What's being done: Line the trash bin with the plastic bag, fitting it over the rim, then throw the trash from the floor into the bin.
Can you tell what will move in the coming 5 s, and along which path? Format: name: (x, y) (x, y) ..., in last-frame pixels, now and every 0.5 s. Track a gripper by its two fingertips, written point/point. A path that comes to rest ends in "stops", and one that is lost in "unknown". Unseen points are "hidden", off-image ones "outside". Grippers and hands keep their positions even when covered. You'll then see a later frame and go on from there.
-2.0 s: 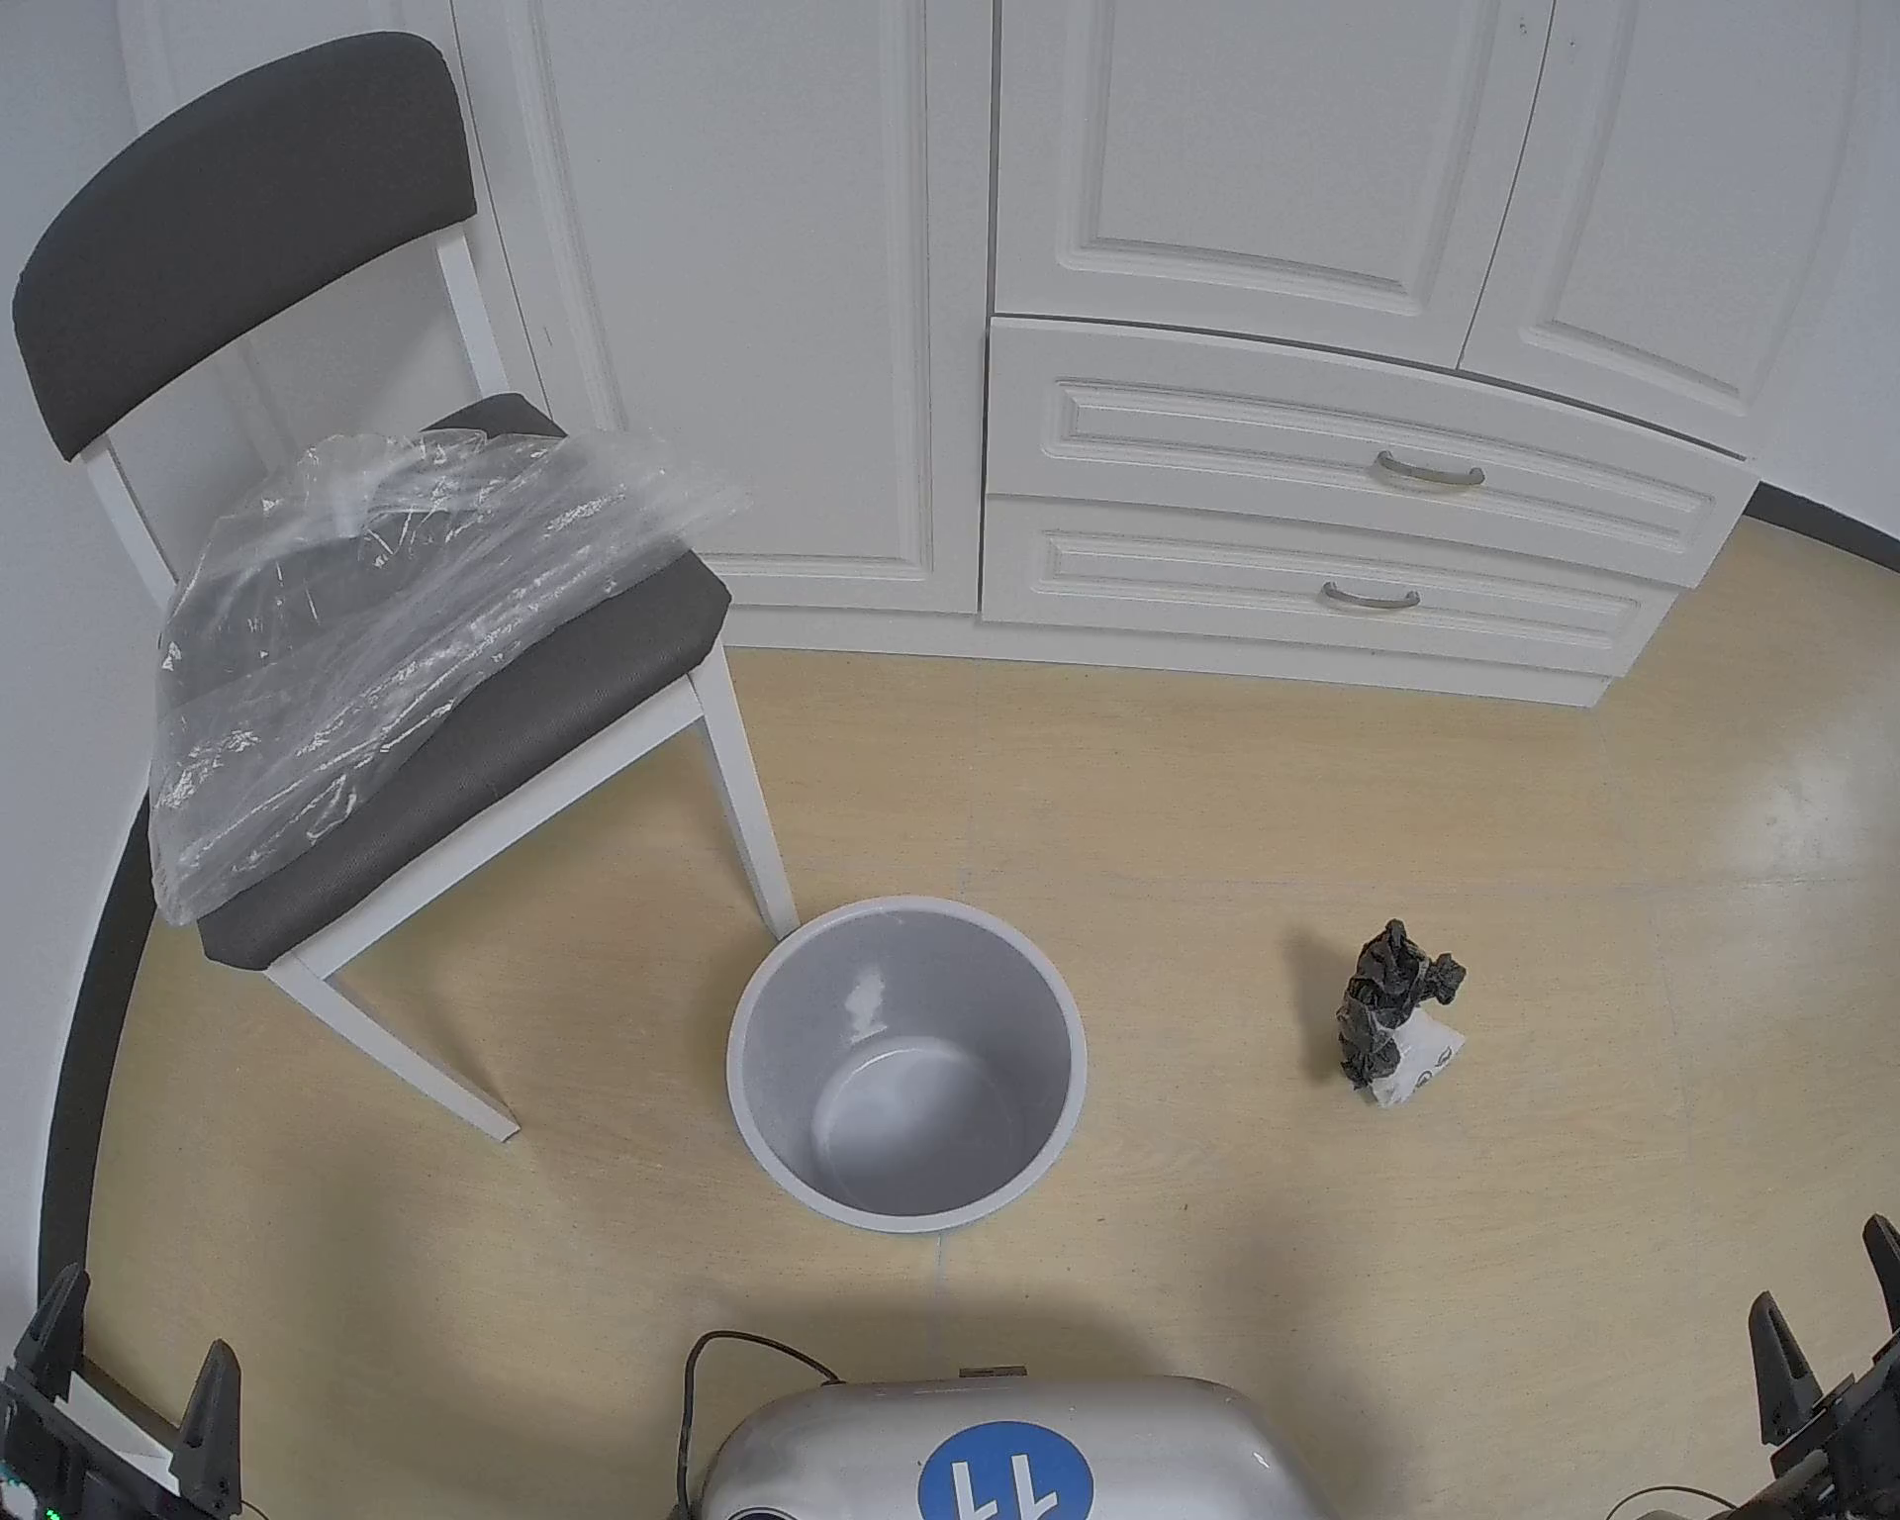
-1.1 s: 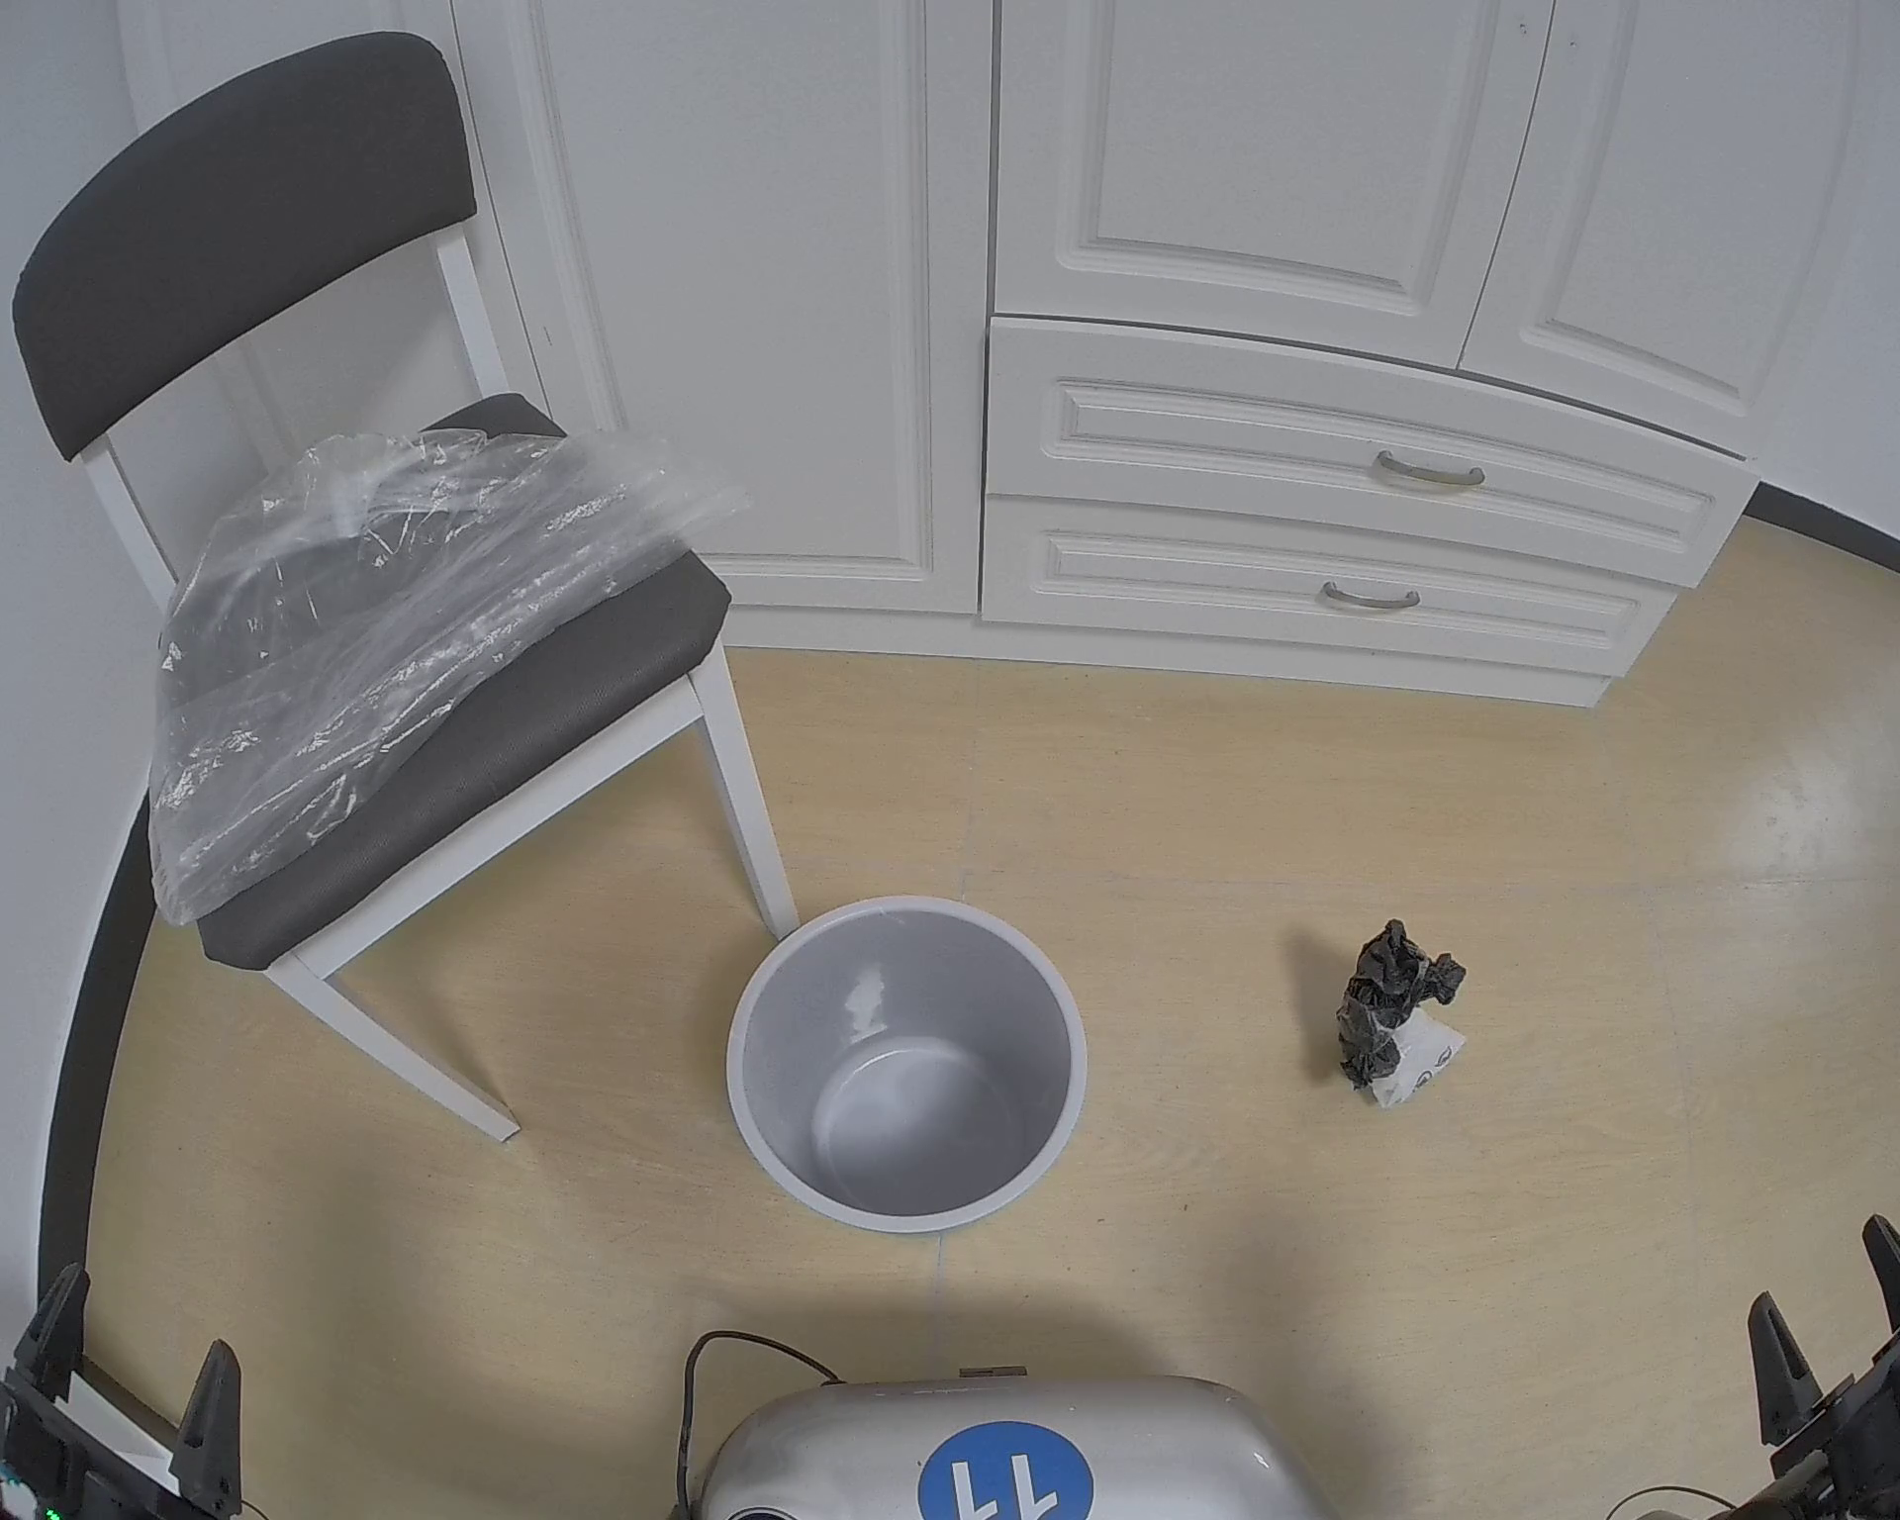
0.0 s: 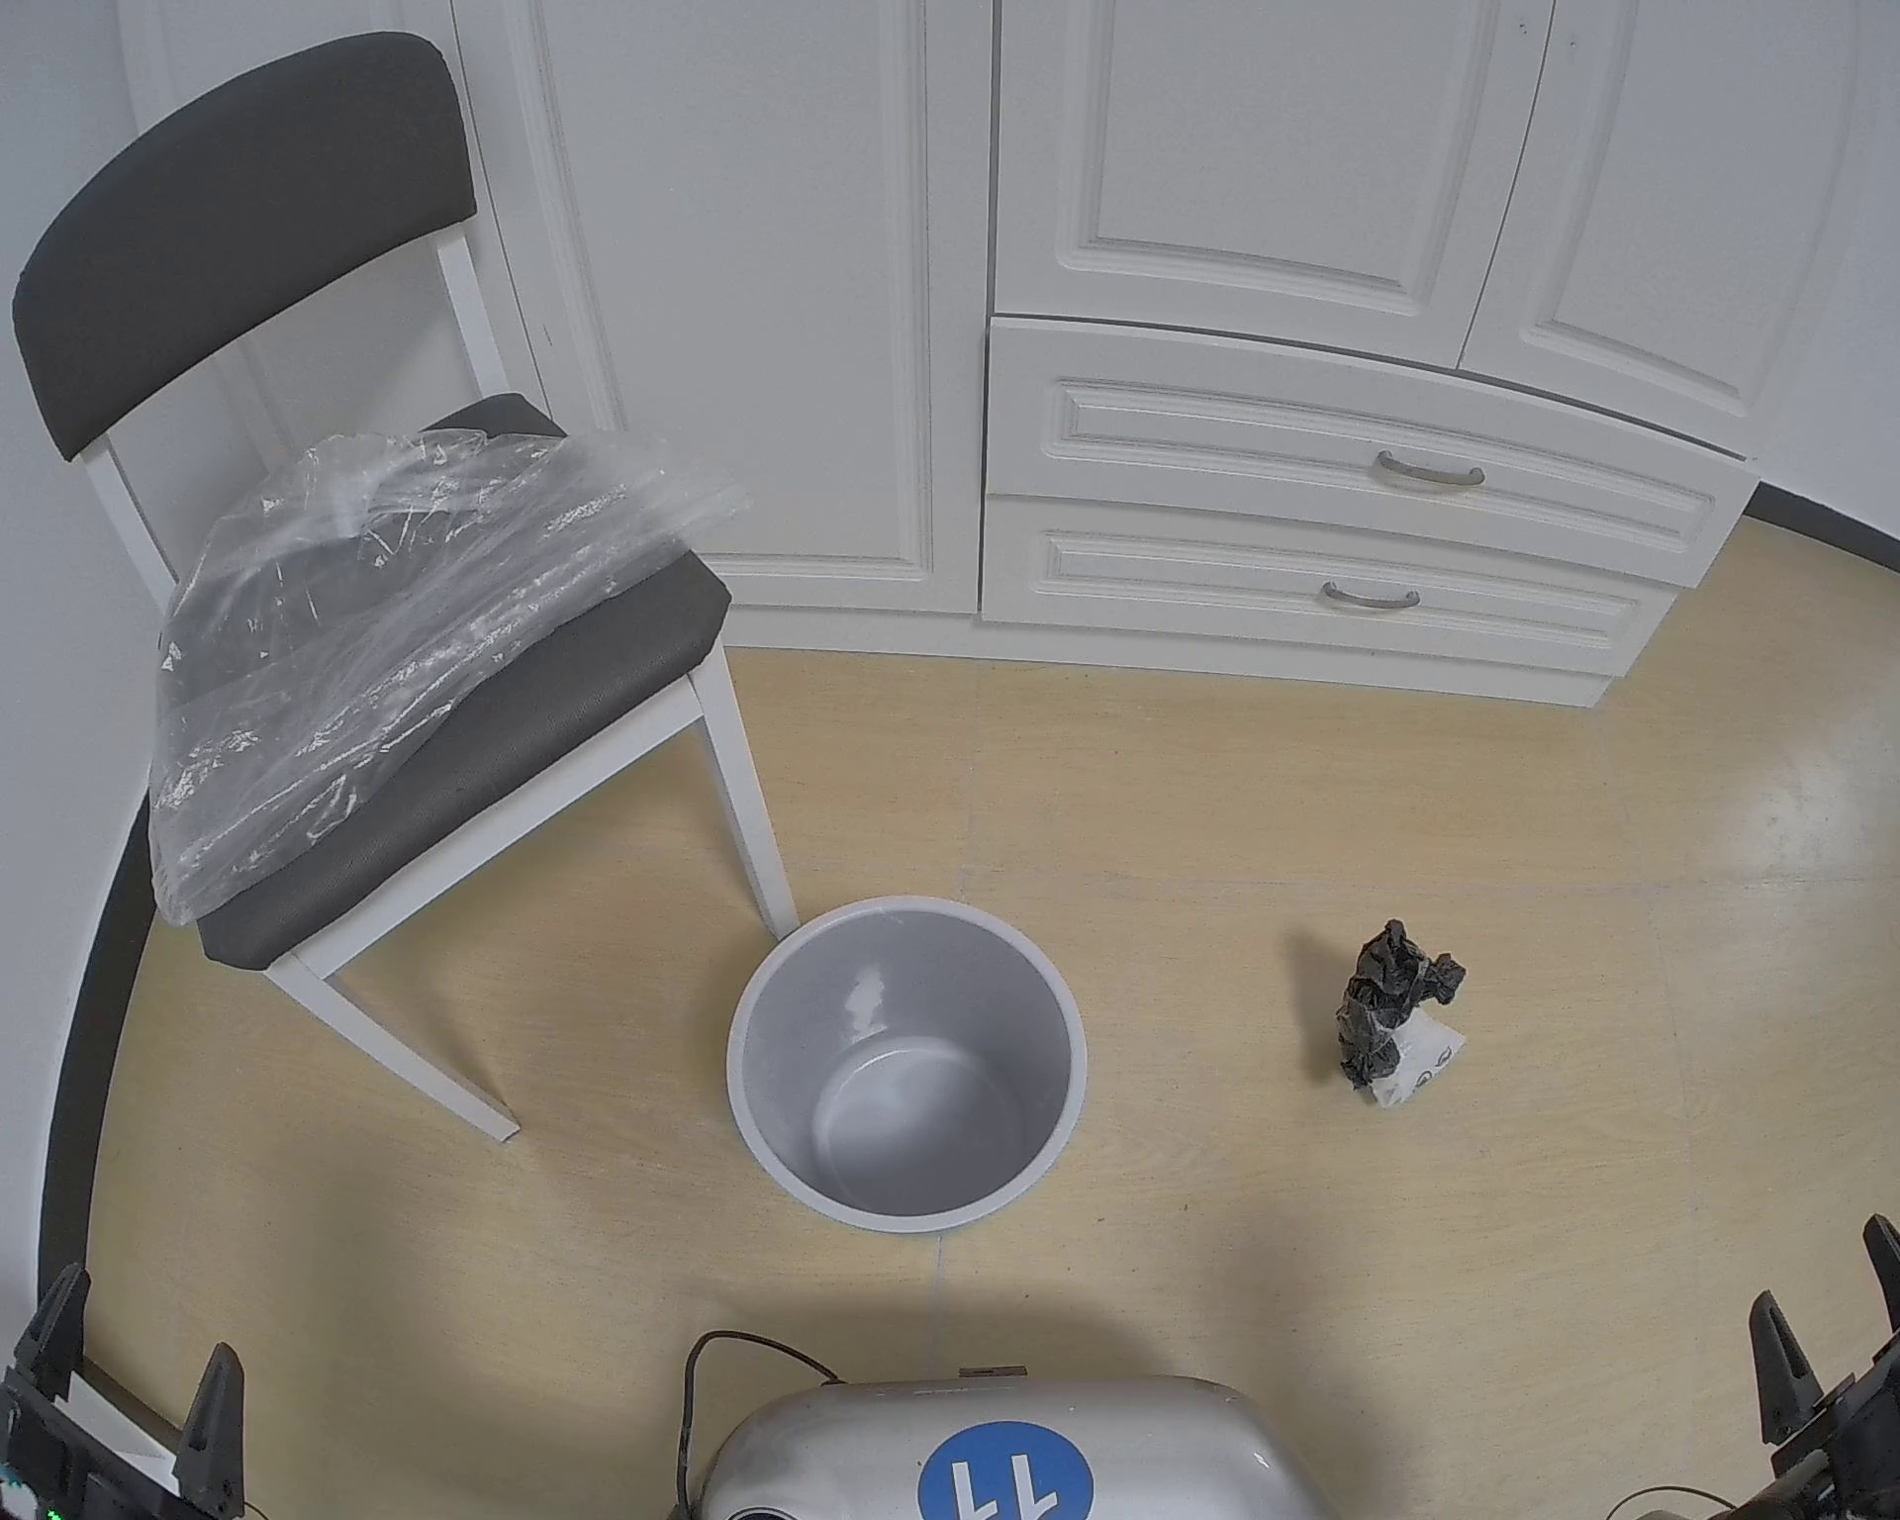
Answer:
robot's left gripper: (85, 1273)/(224, 1347) (90, 1274)/(230, 1351) (80, 1270)/(220, 1343) (83, 1265)/(229, 1351) (18, 1198)/(116, 1279) outside/(24, 934) outside/(59, 712) (32, 704)/(177, 714) (60, 821)/(206, 864) (51, 869)/(177, 909) (81, 882)/(202, 915)
robot's right gripper: (1765, 1298)/(1870, 1225) (1763, 1300)/(1868, 1224) (1850, 1223)/outside (1865, 1156)/outside (1895, 1049)/outside outside (1870, 574)/outside (1718, 557)/(1833, 626) (1643, 690)/(1769, 715) (1578, 735)/(1710, 758) (1562, 743)/(1694, 762)

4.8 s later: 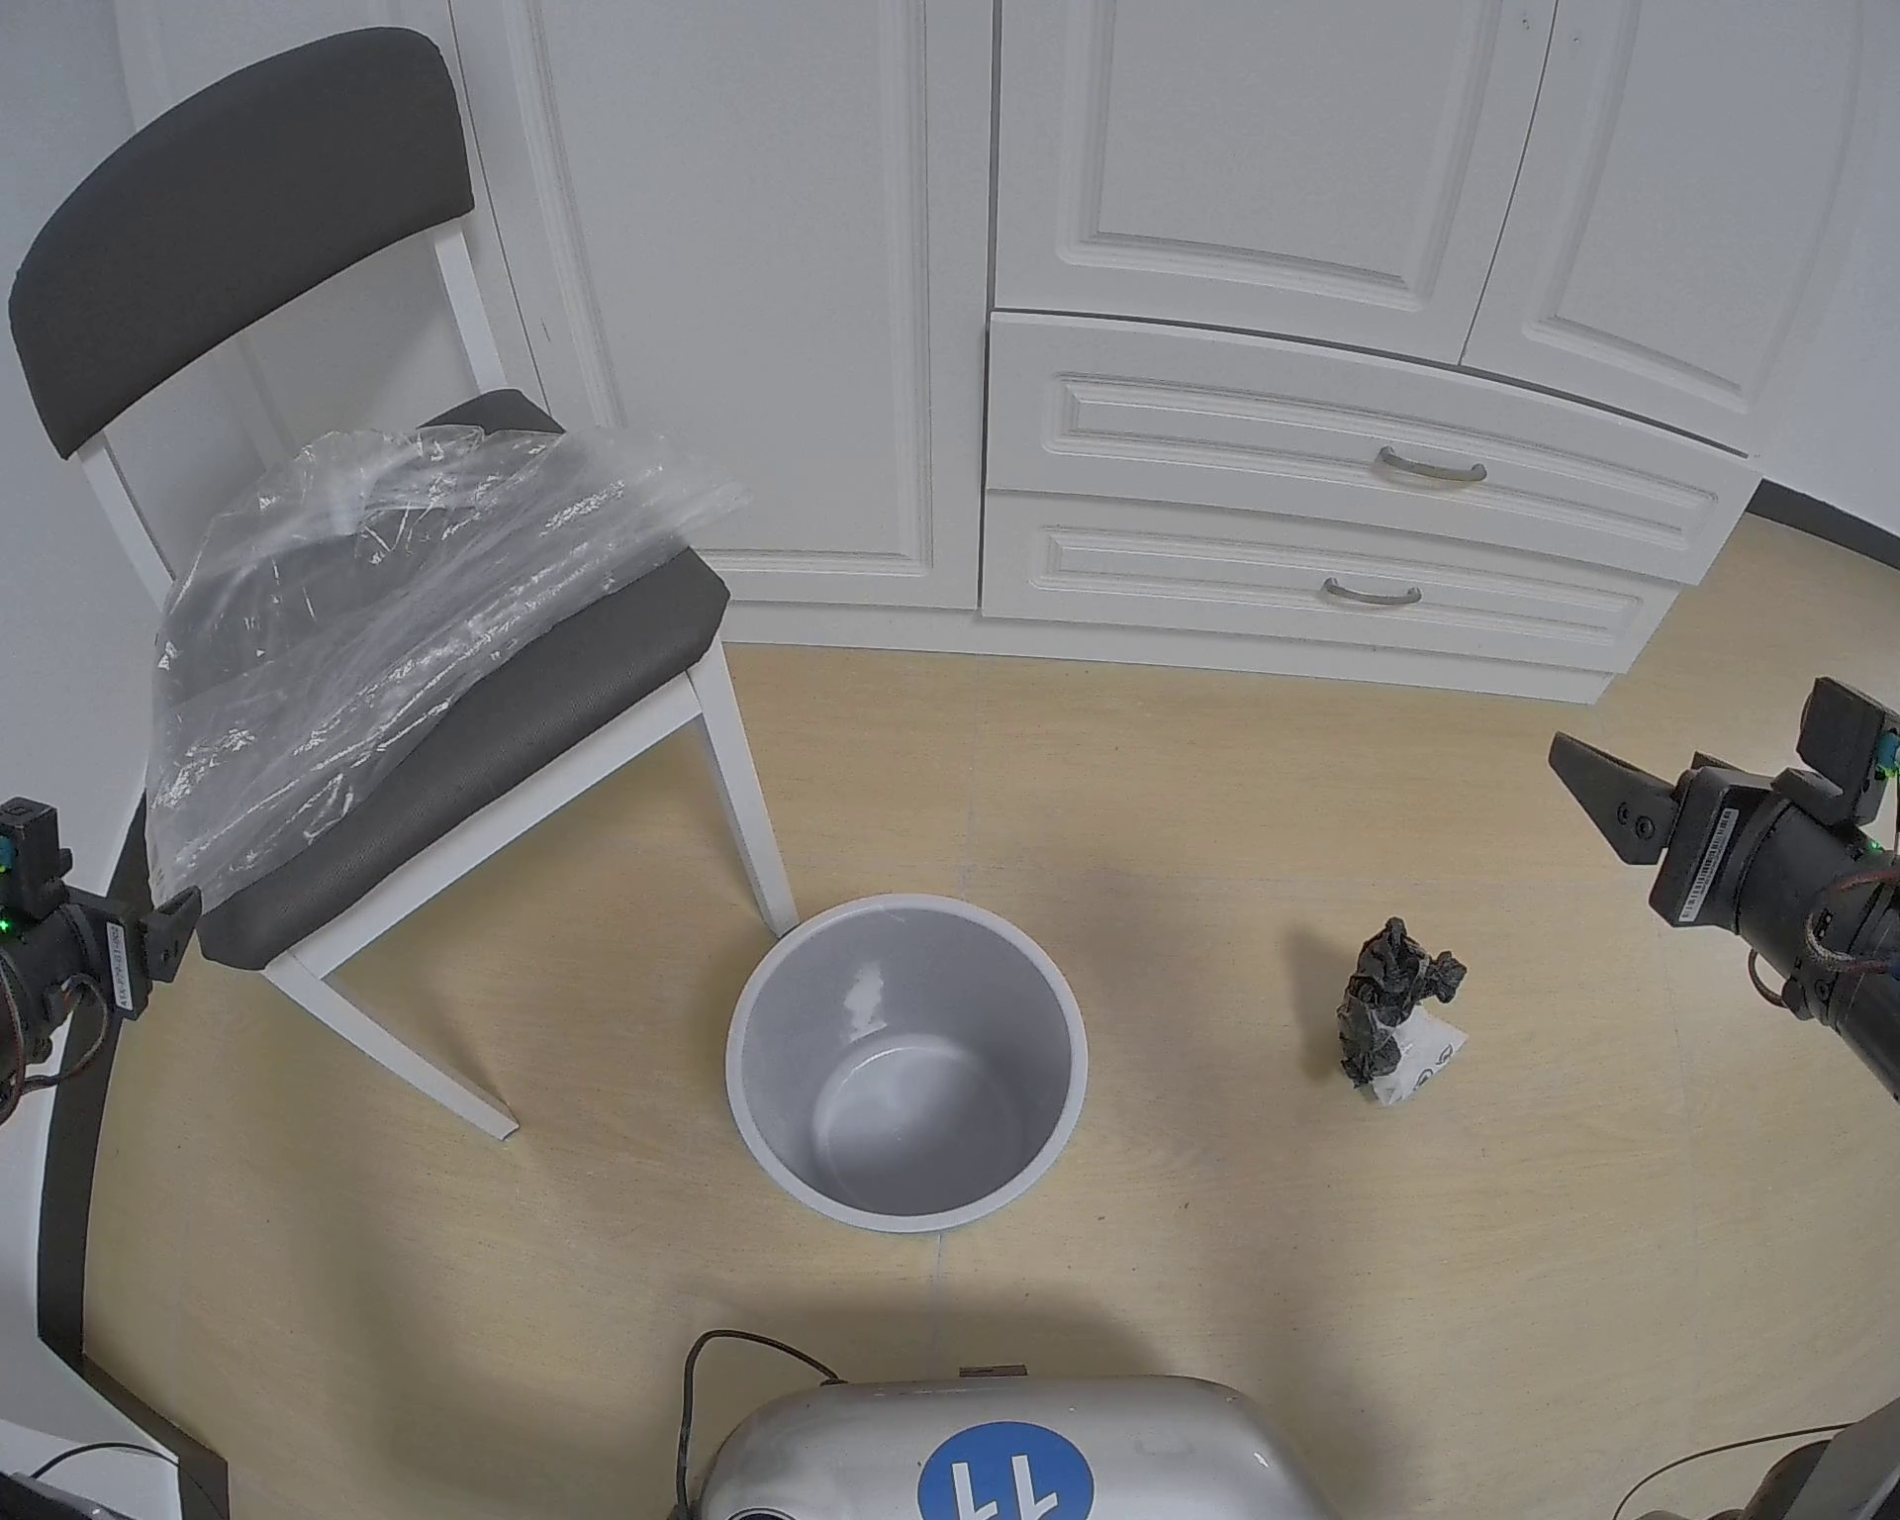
clear plastic bag: (386, 629) (386, 629) (385, 626) (384, 623) (383, 620) (379, 611) (376, 605) (369, 606) (354, 618) (385, 605) (417, 592)
robot's left gripper: (66, 860)/(189, 894) (81, 864)/(201, 894) (73, 853)/(189, 873) (87, 834)/(200, 845) (84, 792)/(196, 790) (68, 758)/(175, 745) (26, 734)/(133, 719) (34, 732)/(121, 720) (81, 723)/(87, 722) (109, 684)/(115, 684) (168, 613)/(175, 611)
robot's right gripper: (1563, 744)/(1695, 763) (1566, 736)/(1697, 758) (1561, 741)/(1692, 764) (1567, 734)/(1697, 759) (1568, 732)/(1698, 757) (1559, 719)/(1687, 746) (1554, 728)/(1683, 753) (1554, 727)/(1683, 752) (1557, 727)/(1686, 751) (1542, 746)/(1673, 756) (1482, 807)/(1623, 797)

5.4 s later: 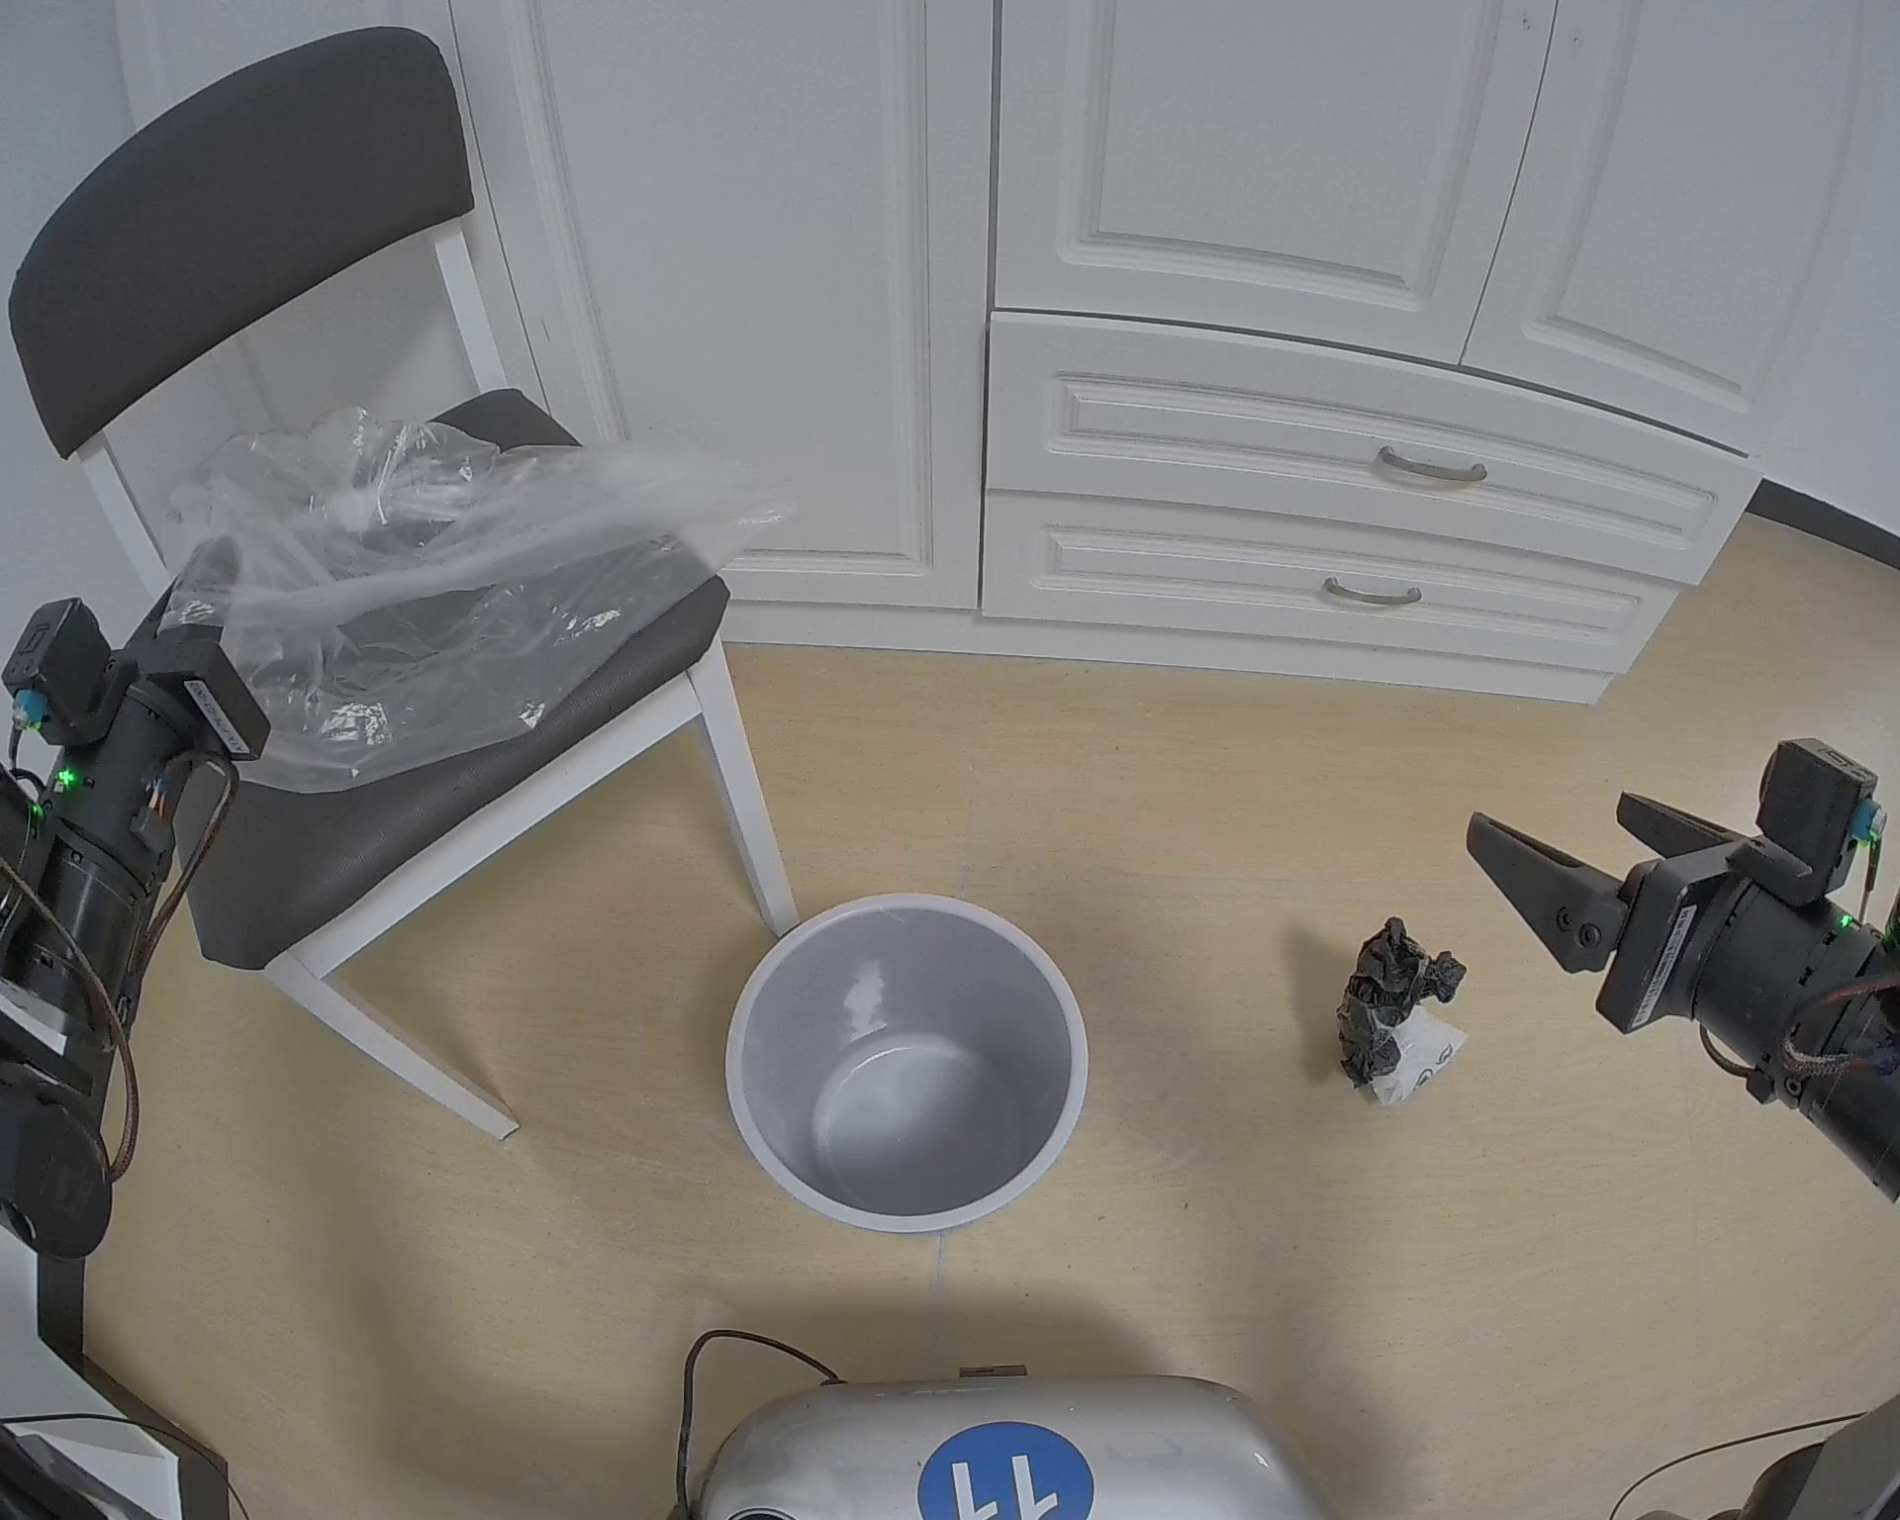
clear plastic bag: (442, 582) (513, 586) (565, 620) (568, 689) (543, 718) (515, 696) (505, 676) (519, 676) (549, 693) (560, 690) (540, 638)
robot's left gripper: (222, 549)/(230, 548) (294, 447)/(303, 445) (344, 349)/(353, 347) (334, 286)/(344, 284) (308, 267)/(317, 264) (297, 257)/(307, 254) (301, 248)/(311, 245) (338, 234)/(348, 230) (361, 222)/(372, 219) (367, 225)/(378, 221) (346, 210)/(357, 207)
robot's right gripper: (1482, 825)/(1623, 805) (1488, 803)/(1628, 765) (1337, 761)/(1485, 745) (1152, 887)/(1348, 846) (1015, 1092)/(1231, 1004) (881, 1163)/(1099, 1065) (869, 1258)/(1069, 1147) (855, 1263)/(1053, 1156) (824, 1251)/(1019, 1156) (787, 1129)/(994, 1074) (889, 755)/(1090, 803)

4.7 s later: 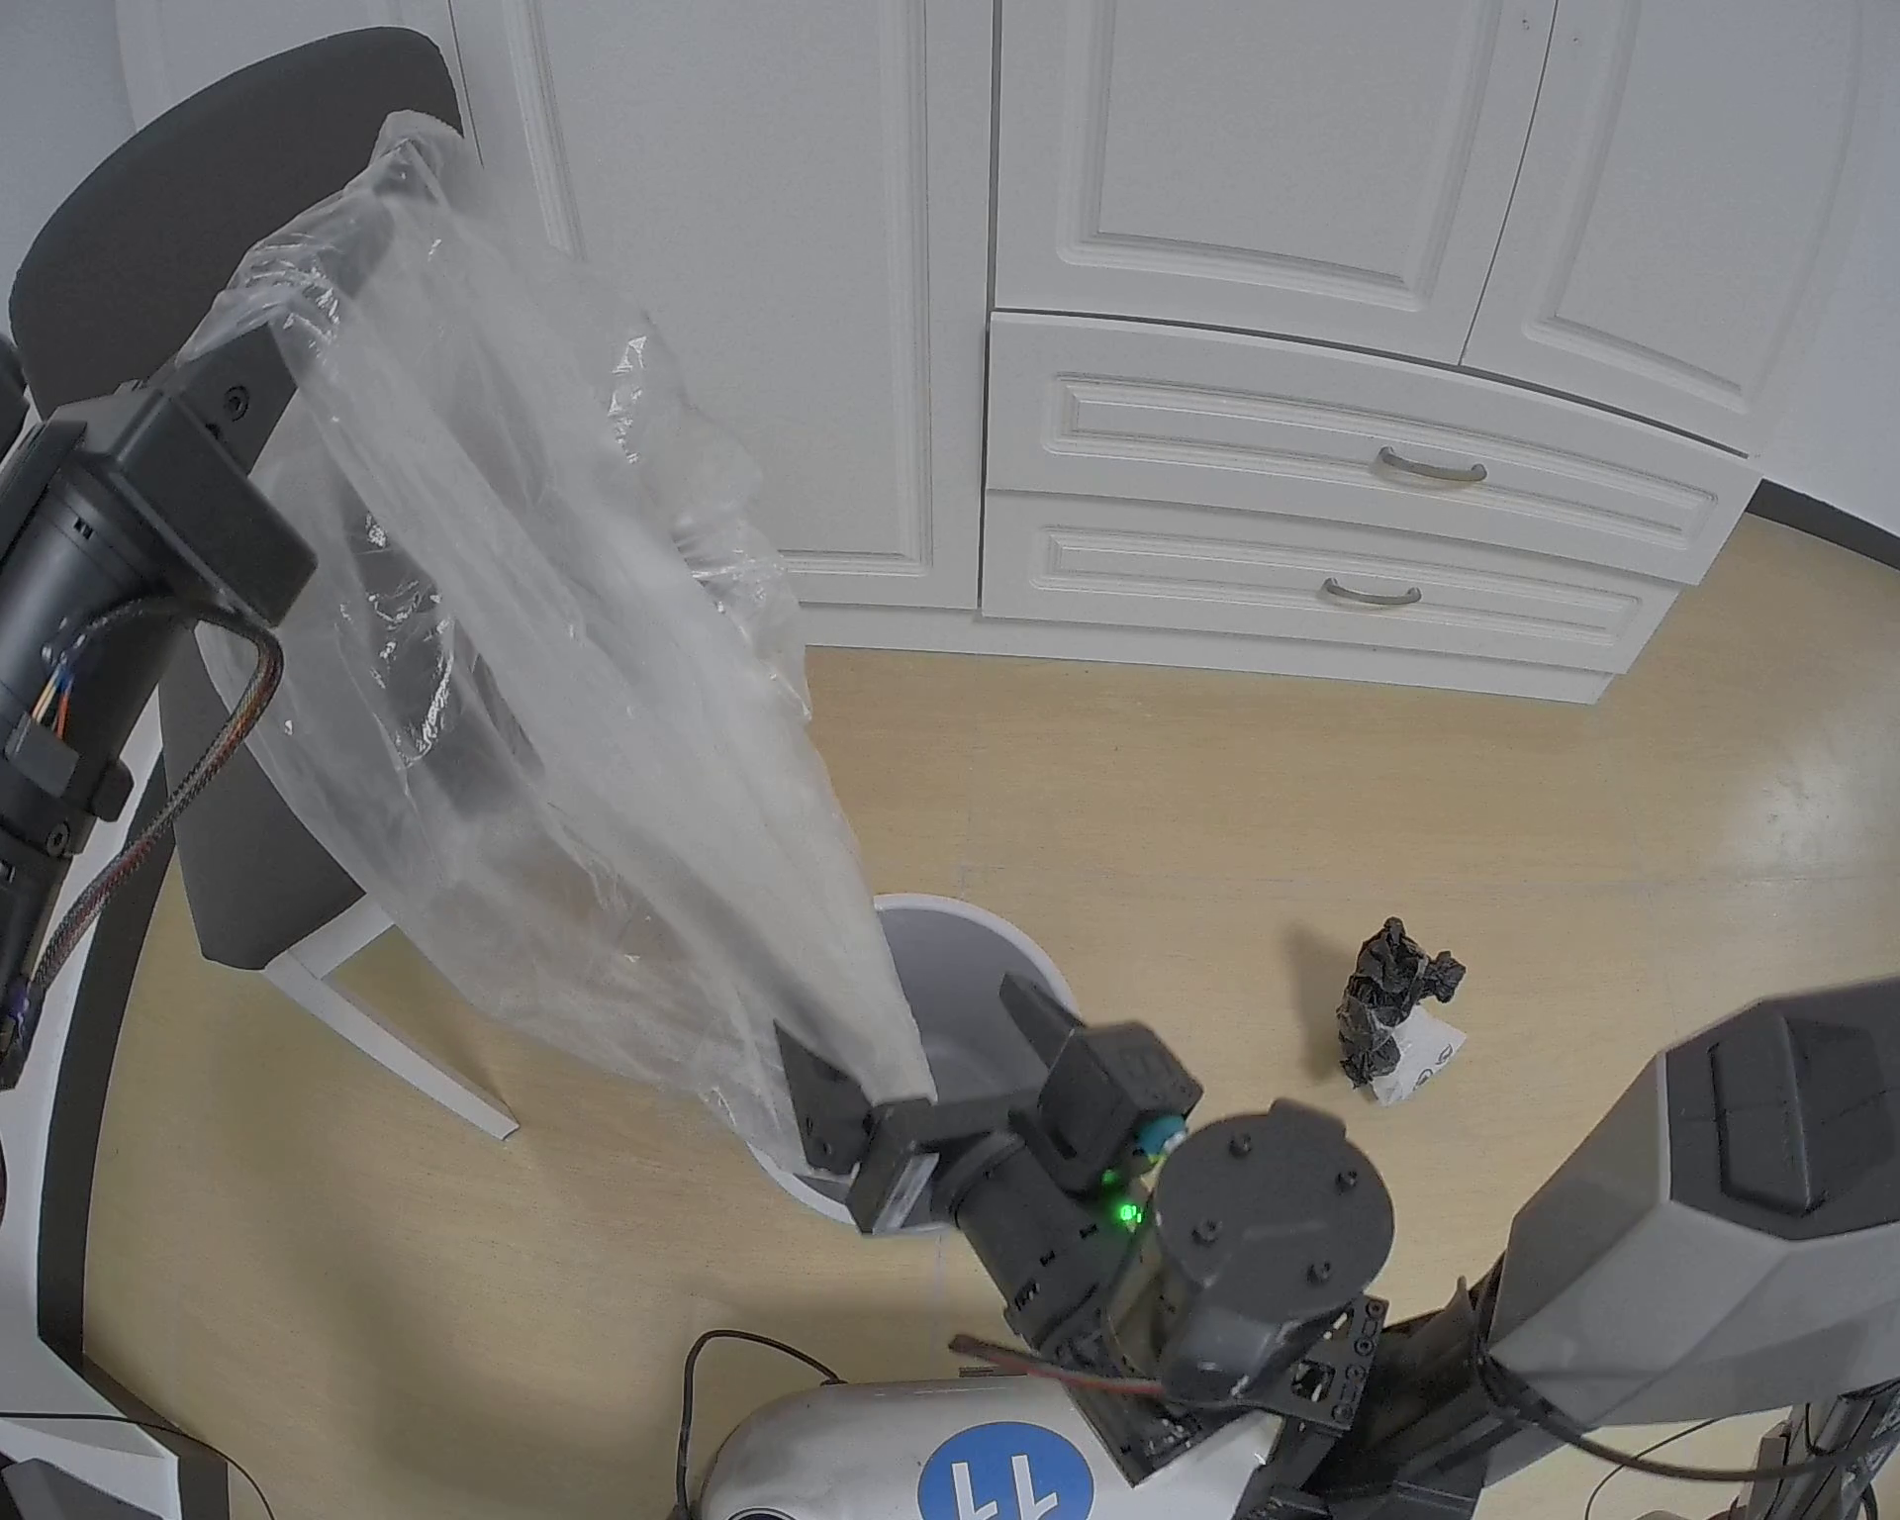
clear plastic bag: (549, 671) (541, 630) (543, 614) (545, 597) (538, 604) (521, 631) (491, 638) (484, 624) (487, 583) (488, 561) (494, 563)
robot's left gripper: (364, 222)/(374, 219) (320, 193)/(330, 189) (293, 175)/(302, 170) (276, 161)/(285, 156) (255, 152)/(264, 146) (236, 138)/(244, 132) (234, 120)/(242, 113) (219, 119)/(227, 112) (177, 80)/(186, 71) (191, 64)/(200, 54) (209, 65)/(219, 56)
robot's right gripper: (794, 991)/(1007, 978) (980, 640)/(1165, 717) (999, 734)/(1173, 807) (995, 669)/(1141, 794) (916, 811)/(1078, 897) (878, 829)/(1032, 886) (828, 993)/(991, 1011) (853, 919)/(1018, 950) (852, 860)/(1019, 905) (806, 877)/(981, 923) (794, 880)/(967, 929)

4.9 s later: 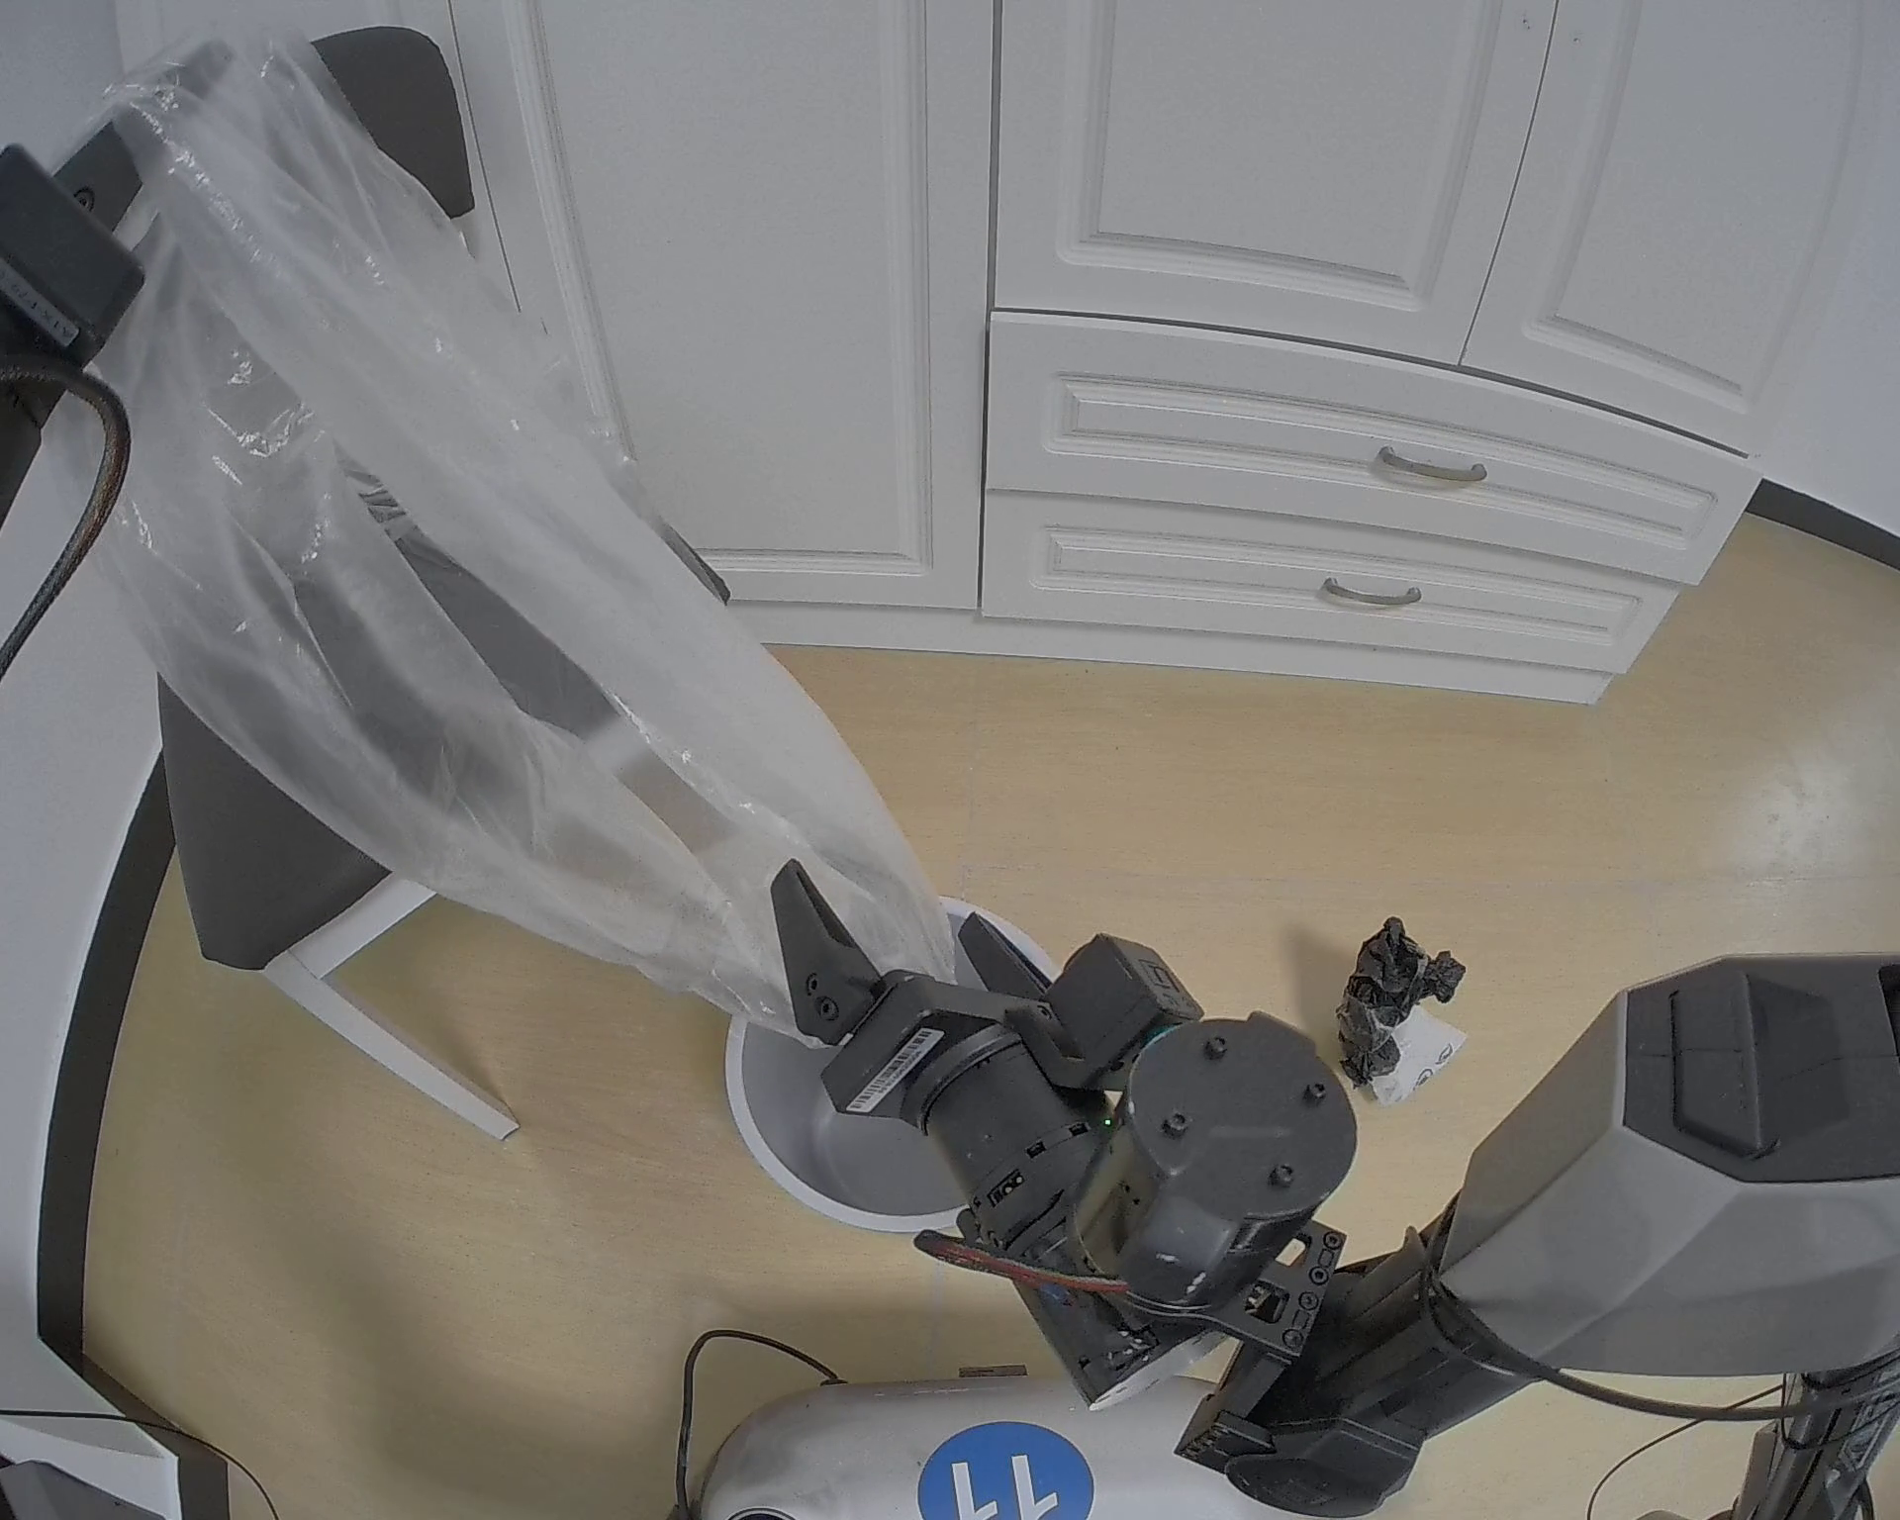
clear plastic bag: (496, 564) (490, 560) (490, 555) (498, 549) (533, 553) (675, 606) (900, 748) (1027, 872) (1038, 902) (1033, 883) (1019, 883)
robot's left gripper: (208, 65)/(217, 55) (197, 57)/(206, 47) (212, 45)/(221, 35) (218, 43)/(227, 33) (239, 48)/(249, 38) (301, 140)/(311, 133) (570, 526)/(585, 529) (618, 619)/(632, 624) (587, 647)/(600, 654) (543, 647)/(556, 653) (527, 646)/(540, 652)
robot's right gripper: (792, 874)/(967, 924) (811, 882)/(978, 931) (821, 871)/(987, 922) (824, 867)/(988, 919) (920, 859)/(929, 862) (1042, 733)/(1052, 736) (1311, 640)/(1321, 641) (1463, 760)/(1472, 757) (1546, 809)/(1555, 804) (1588, 777)/(1597, 772) (1598, 865)/(1607, 858)

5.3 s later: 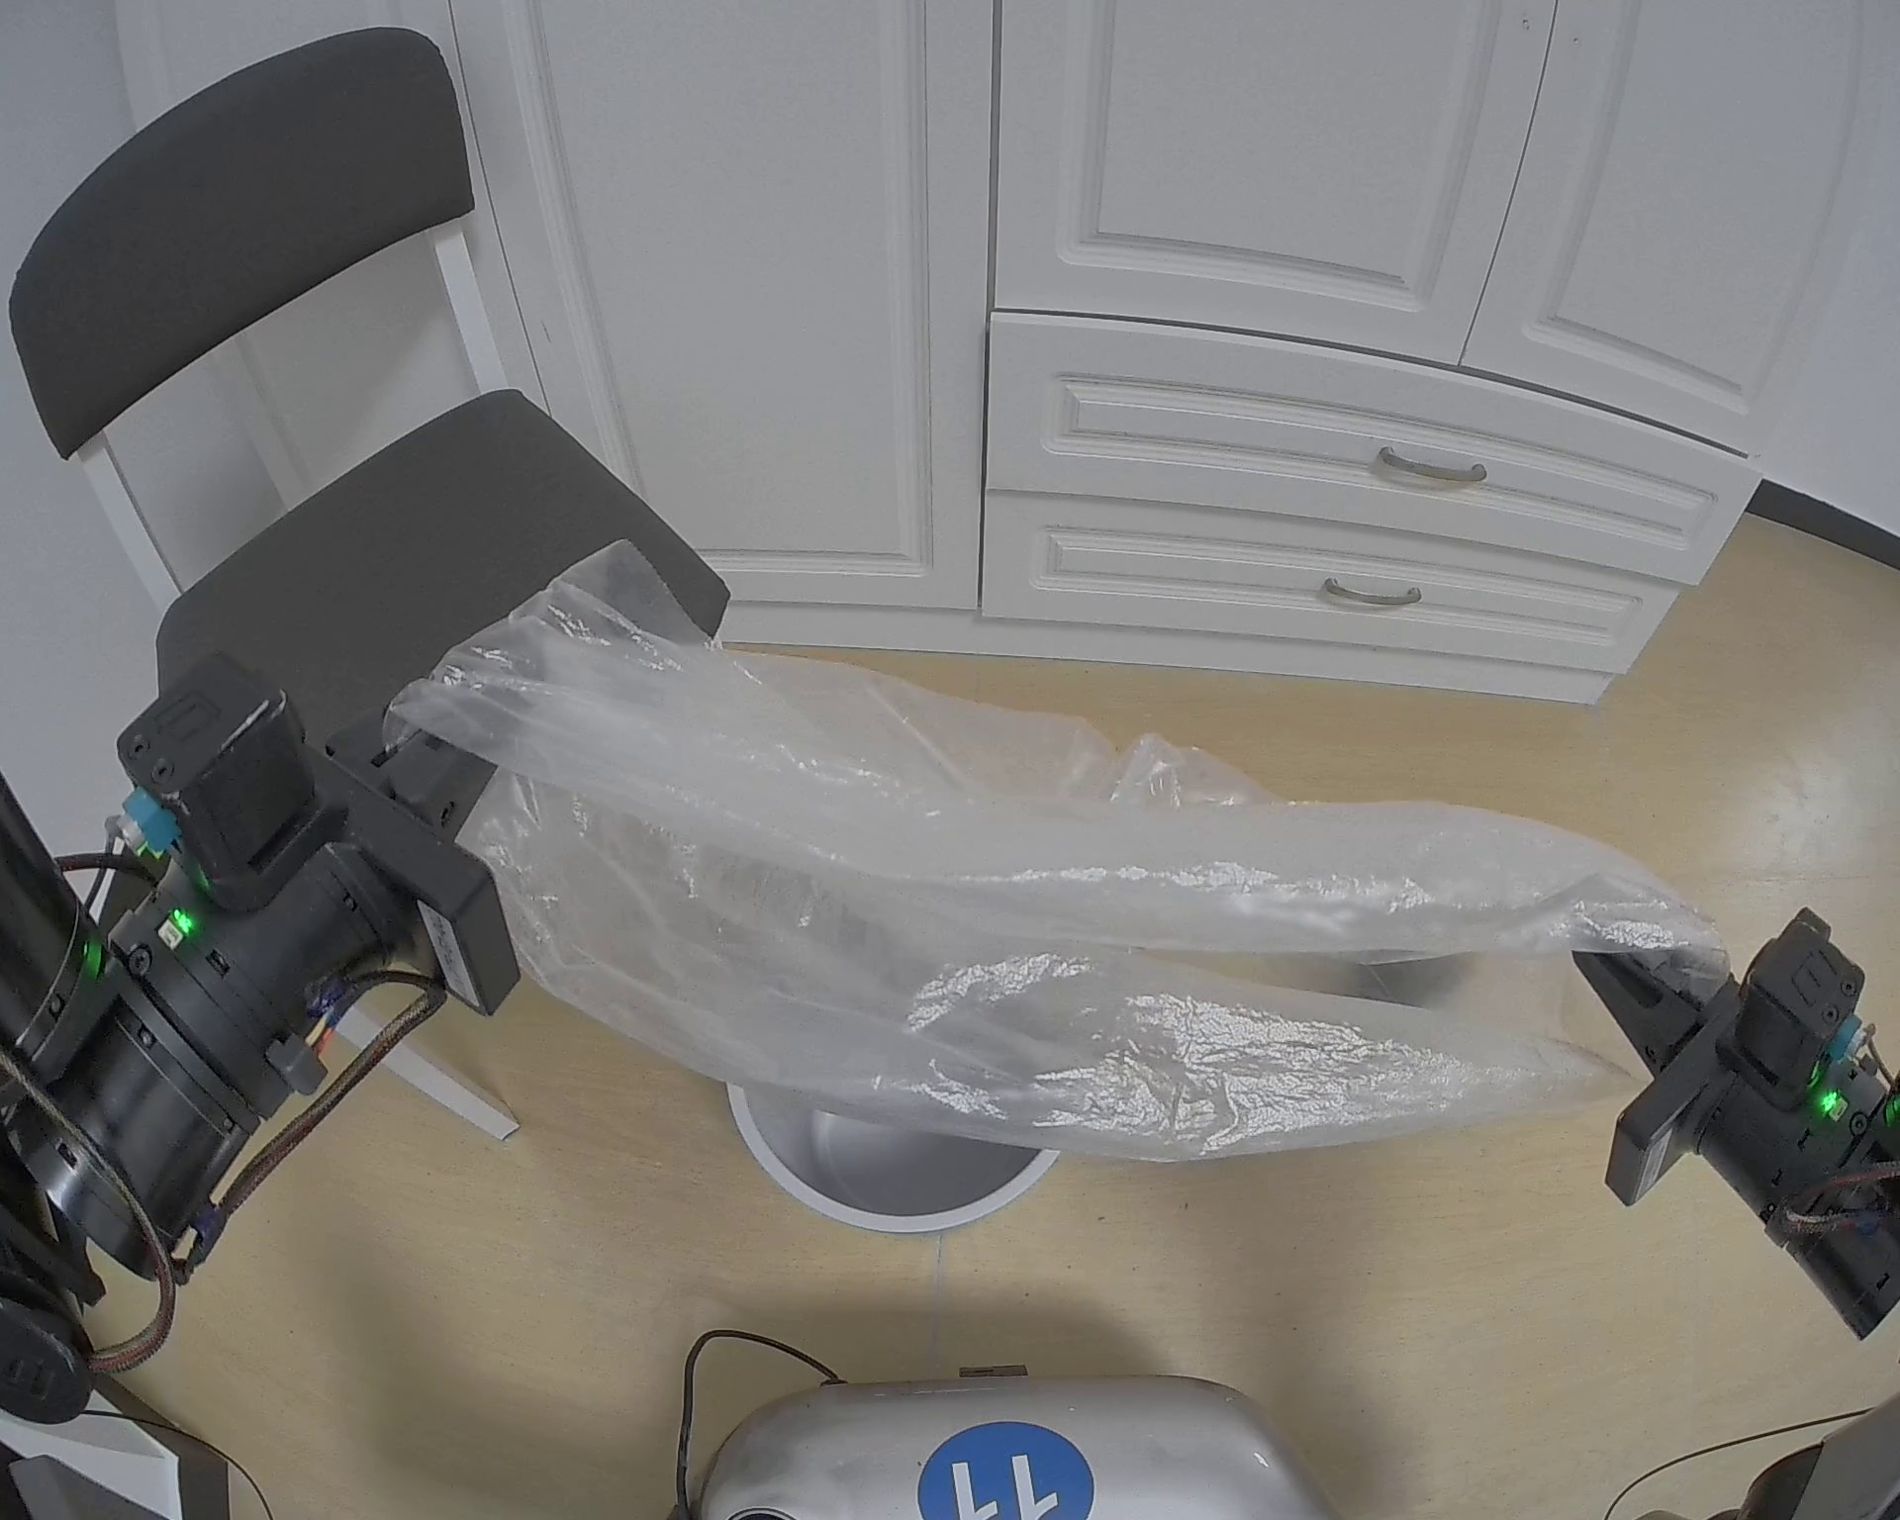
clear plastic bag: (997, 900) (1007, 894) (1017, 889) (1029, 878) (1045, 857) (1052, 863) (1065, 883) (1073, 905) (1083, 933) (1092, 962) (1053, 1001)
robot's left gripper: (521, 650)/(534, 657) (524, 664)/(537, 671) (512, 662)/(525, 669) (523, 668)/(536, 674) (535, 679)/(548, 686) (528, 713)/(540, 721) (533, 721)/(546, 729) (612, 713)/(625, 721) (760, 714)/(775, 722) (970, 839)/(984, 849) (979, 821)/(994, 832)
robot's right gripper: (1582, 933)/(1591, 925) (1570, 991)/(1578, 983) (1609, 960)/(1617, 951) (1623, 952)/(1631, 943) (1623, 941)/(1631, 933) (1680, 921)/(1687, 914) (1661, 941)/(1669, 933) (1598, 955)/(1606, 947) (1504, 883)/(1513, 875) (1354, 964)/(1363, 955) (1260, 1006)/(1270, 996)

